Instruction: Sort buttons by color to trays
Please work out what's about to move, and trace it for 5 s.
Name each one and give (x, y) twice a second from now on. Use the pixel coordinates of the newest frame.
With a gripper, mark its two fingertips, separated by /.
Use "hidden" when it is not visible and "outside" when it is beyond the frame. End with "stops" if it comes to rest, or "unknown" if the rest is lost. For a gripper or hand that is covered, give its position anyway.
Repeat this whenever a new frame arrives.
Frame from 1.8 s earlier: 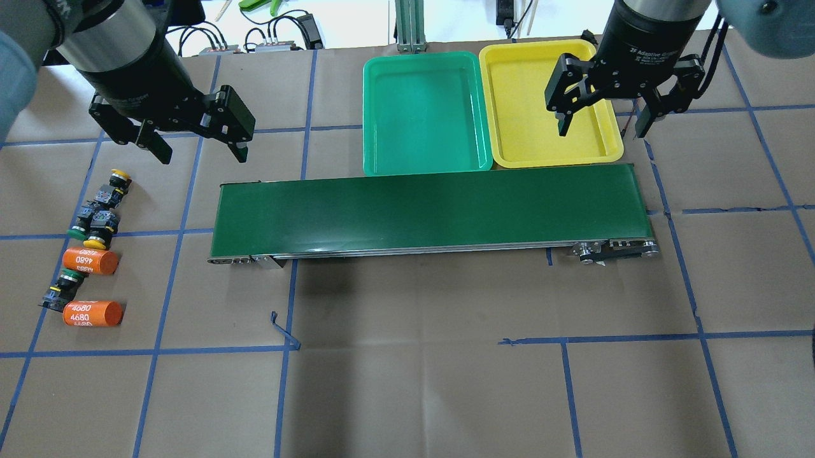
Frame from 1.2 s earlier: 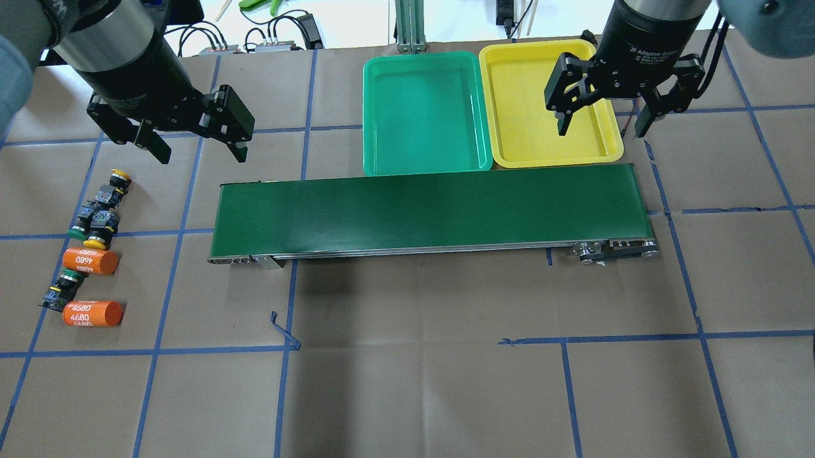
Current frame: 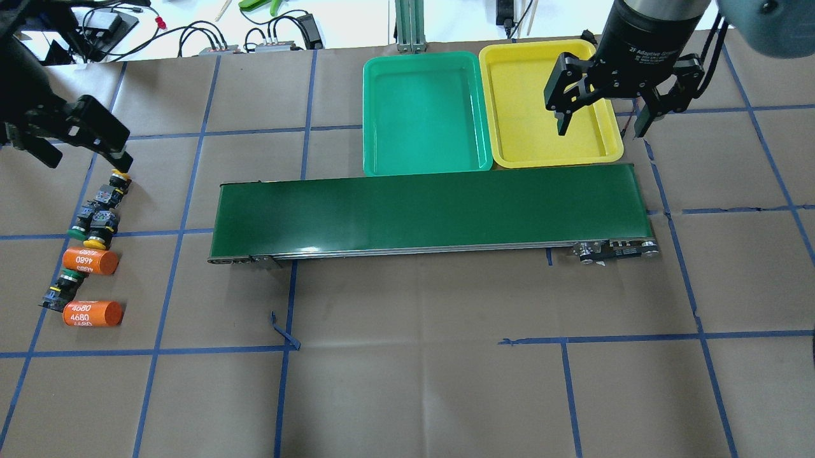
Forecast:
orange cylinder marked 4680: (93, 313) (93, 313) (93, 313) (93, 313) (93, 313) (93, 313) (93, 313) (93, 307) (87, 298) (101, 257) (154, 203)
robot's left gripper: (63, 163)/(128, 167) (9, 185)/(47, 214) (1, 199)/(8, 244) (43, 225)/(37, 274) (69, 256)/(57, 302) (85, 273)/(76, 318) (94, 287)/(85, 330) (96, 292)/(87, 329) (90, 291)/(85, 315) (99, 252)/(93, 277) (153, 195)/(146, 220)

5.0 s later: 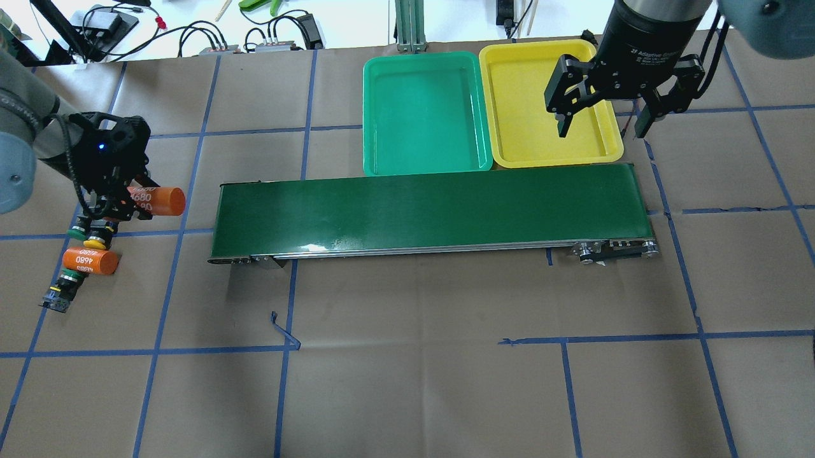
orange cylinder marked 4680: (157, 201) (214, 195) (243, 206) (255, 210) (270, 212) (296, 212) (323, 209) (349, 207) (379, 207) (407, 206) (434, 204)
robot's left gripper: (155, 194)/(148, 219) (208, 188)/(204, 211) (240, 199)/(237, 220) (251, 203)/(248, 224) (236, 185)/(230, 223) (174, 188)/(159, 228) (121, 199)/(102, 240) (67, 219)/(59, 261) (40, 251)/(56, 284) (47, 280)/(70, 303) (46, 293)/(68, 313)
robot's right gripper: (564, 132)/(635, 133) (564, 157)/(629, 146) (563, 178)/(609, 147) (560, 202)/(574, 155) (557, 199)/(562, 150) (556, 221)/(549, 170) (560, 229)/(551, 177) (560, 231)/(551, 180) (570, 230)/(560, 178) stops

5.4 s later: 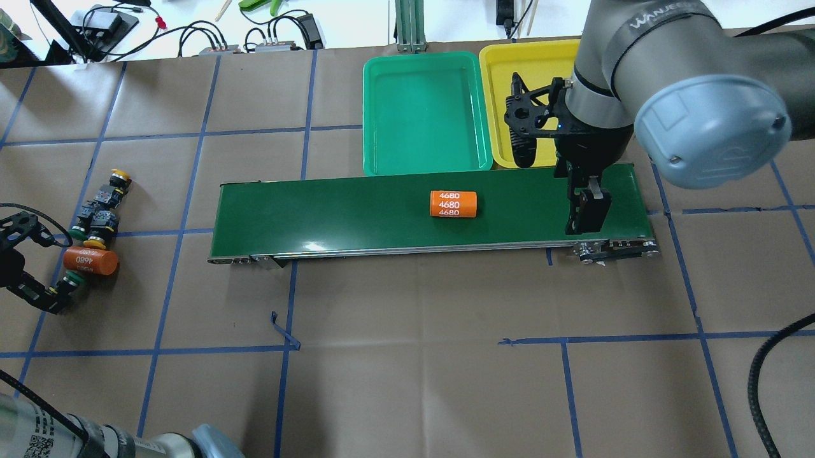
orange cylinder marked 4680: (453, 204) (481, 202) (508, 201) (535, 199) (563, 198) (591, 197) (619, 196) (648, 200) (668, 206) (683, 209) (694, 211)
green push button: (62, 293) (51, 280) (103, 246) (196, 222) (268, 208) (294, 212) (319, 210) (345, 208) (371, 207) (398, 206) (424, 204)
robot's left gripper: (52, 301)/(61, 309) (41, 288)/(50, 297) (86, 254)/(92, 267) (185, 214)/(187, 229) (261, 203)/(260, 218) (266, 197)/(265, 223) (221, 181)/(219, 218) (167, 175)/(171, 214) (135, 197)/(135, 235) (108, 226)/(93, 266) (108, 246)/(86, 285)
robot's right gripper: (571, 230)/(561, 178) (574, 228)/(564, 177) (574, 230)/(563, 178) (571, 234)/(559, 181) (567, 231)/(554, 178) (561, 228)/(548, 174) (561, 229)/(548, 175) (546, 227)/(535, 174) (510, 224)/(502, 174) (471, 220)/(466, 171) (450, 217)/(446, 170)

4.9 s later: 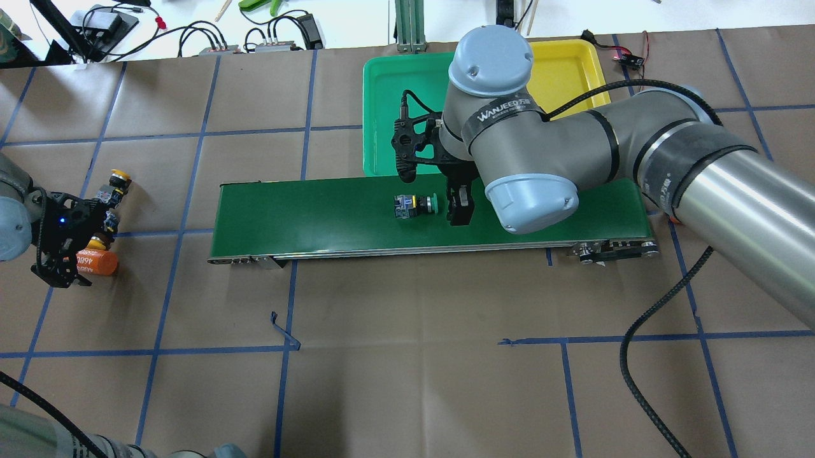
green push button: (416, 205) (443, 204) (470, 202) (496, 202) (512, 191) (506, 161) (499, 130) (464, 125) (438, 139) stops
orange cylinder marked 4680: (90, 261) (90, 263) (90, 265) (110, 240) (140, 222) (192, 218) (244, 213) (280, 212) (308, 212) (335, 210) (362, 210)
robot's left gripper: (110, 243)/(89, 283) (107, 249)/(87, 287) (107, 259)/(96, 280) (109, 246)/(98, 268) (168, 207)/(160, 229) (242, 199)/(239, 221) (265, 199)/(262, 224) (228, 183)/(225, 223) (161, 180)/(163, 221) (110, 187)/(125, 222) (95, 176)/(122, 200)
robot's right gripper: (454, 216)/(450, 168) (452, 222)/(447, 178) (480, 222)/(473, 180) (511, 220)/(506, 186) (530, 207)/(526, 189) (557, 180)/(553, 164) (520, 132)/(518, 116) (462, 124)/(459, 110) (449, 131)/(446, 97) (490, 145)/(485, 102) (528, 191)/(521, 142)

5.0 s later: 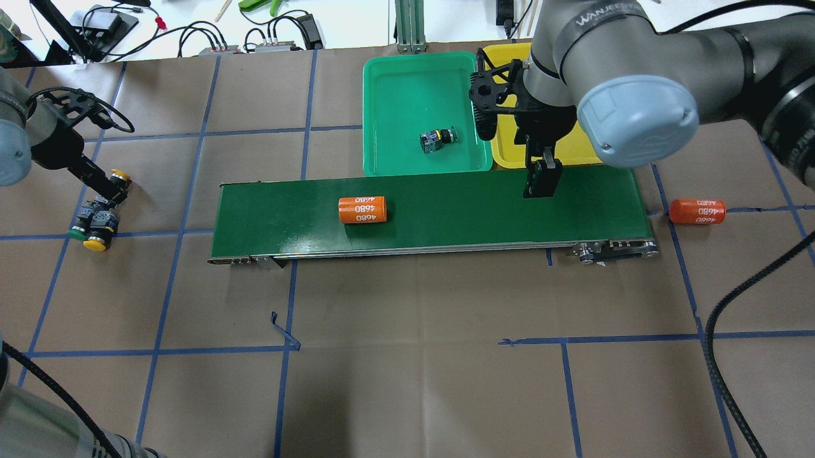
orange cylinder marked 4680: (363, 210) (390, 209) (416, 206) (443, 205) (470, 204) (497, 203) (524, 201) (552, 200) (580, 199) (607, 197) (636, 198)
yellow push button: (113, 188) (113, 188) (113, 188) (112, 182) (165, 175) (217, 188) (260, 208) (279, 211) (302, 210) (329, 209) (356, 208)
robot's left gripper: (95, 175)/(122, 199) (95, 169)/(123, 190) (107, 182)/(128, 198) (114, 181)/(125, 190) (163, 169)/(170, 182) (245, 183)/(244, 200) (265, 204)/(261, 221) (256, 188)/(249, 224) (189, 179)/(190, 220) (124, 201)/(141, 233) (95, 221)/(126, 240)
robot's right gripper: (529, 192)/(521, 143) (532, 201)/(524, 151) (531, 203)/(523, 152) (531, 205)/(523, 155) (531, 206)/(523, 156) (531, 205)/(523, 155) (532, 205)/(523, 154) (531, 204)/(523, 154) (531, 203)/(522, 153) (523, 199)/(517, 148) (507, 191)/(502, 141)

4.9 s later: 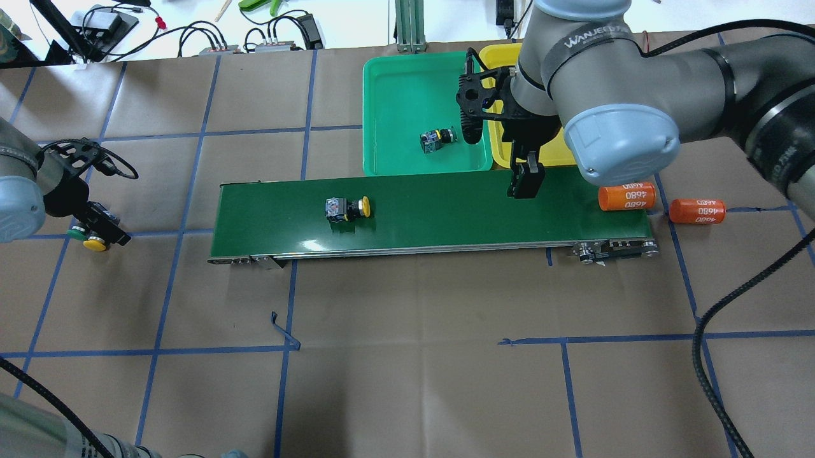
orange cylinder marked 4680: (627, 196) (660, 204) (662, 191) hidden hidden (666, 183) stops
yellow push button: (348, 209) (374, 207) (401, 206) (428, 205) (455, 204) (483, 205) (512, 202) (538, 171) (557, 127) (560, 130) (554, 144)
yellow push button: (101, 230) (101, 230) (101, 230) (101, 230) (103, 231) (106, 226) (137, 211) (203, 199) (260, 208) (278, 220) (301, 218)
robot's left gripper: (100, 217)/(128, 240) (91, 226)/(127, 238) (88, 225)/(125, 236) (87, 229)/(124, 240) (93, 234)/(124, 243) (102, 235)/(115, 239) (125, 216)/(136, 224) (197, 200)/(204, 212) (252, 207)/(256, 221) (259, 203)/(262, 231) (187, 183)/(199, 222)
robot's right gripper: (513, 192)/(508, 142) (487, 191)/(484, 143) (443, 194)/(444, 148) (428, 206)/(427, 163) (454, 223)/(451, 181) (480, 226)/(478, 195) (508, 216)/(506, 197) (541, 182)/(538, 163) (556, 135)/(554, 117) (557, 136)/(557, 119) (561, 129)/(562, 89)

